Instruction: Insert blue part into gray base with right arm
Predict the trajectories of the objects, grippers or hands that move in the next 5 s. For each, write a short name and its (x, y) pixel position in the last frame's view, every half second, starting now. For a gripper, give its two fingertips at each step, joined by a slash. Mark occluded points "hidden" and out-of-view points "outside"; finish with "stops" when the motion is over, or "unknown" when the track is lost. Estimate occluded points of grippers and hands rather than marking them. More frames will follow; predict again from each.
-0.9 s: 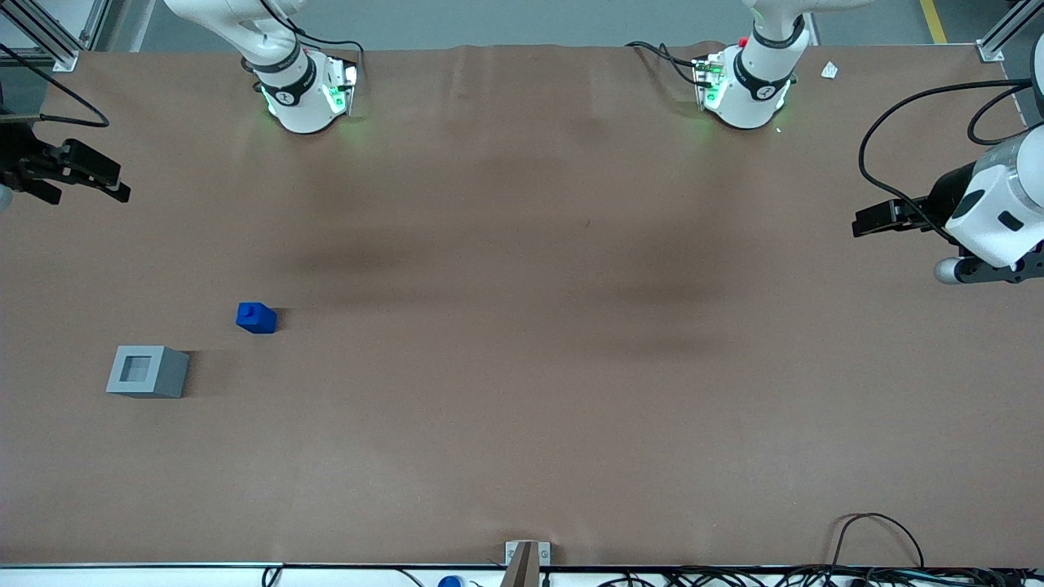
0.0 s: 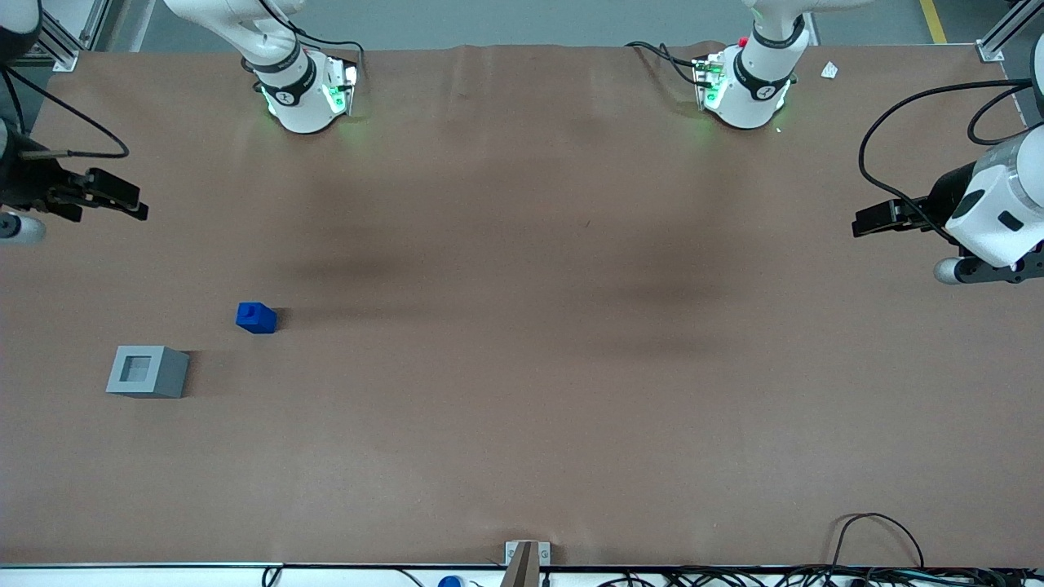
blue block part: (256, 318) (256, 318) (256, 318) (256, 318) (256, 318) (256, 318) (256, 318) (255, 321) (226, 330) (167, 341) (141, 351)
gripper: (86, 217)/(145, 215) (132, 268)/(186, 268) (172, 286)/(220, 287) (159, 280)/(207, 282) (192, 299)/(235, 300) (223, 314)/(262, 314) (237, 308)/(273, 308) (246, 310)/(269, 310) (219, 318)/(243, 319) (159, 327)/(184, 330) (96, 333)/(122, 335)

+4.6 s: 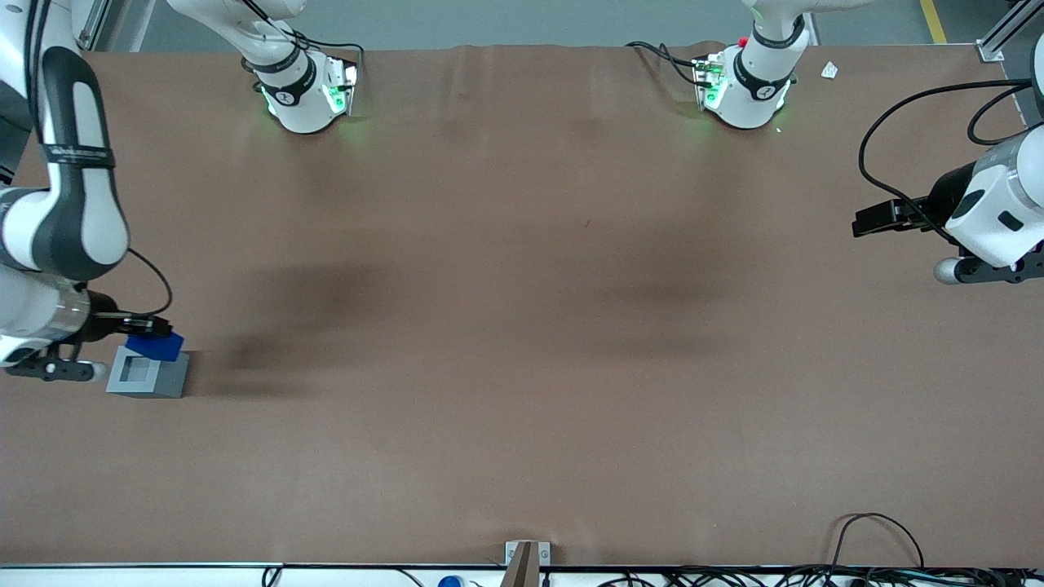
blue block part: (153, 344) (138, 353) (123, 362) (112, 368) (119, 366) stops
gripper: (143, 329)/(169, 332) (92, 336)/(119, 339) (101, 351)/(127, 354) (100, 356)/(125, 357) (105, 355)/(130, 356) (108, 354)/(132, 355) (112, 352)/(136, 353) (116, 352)/(142, 353) (93, 357)/(140, 358) (52, 347)/(110, 350) (46, 281)/(111, 280)

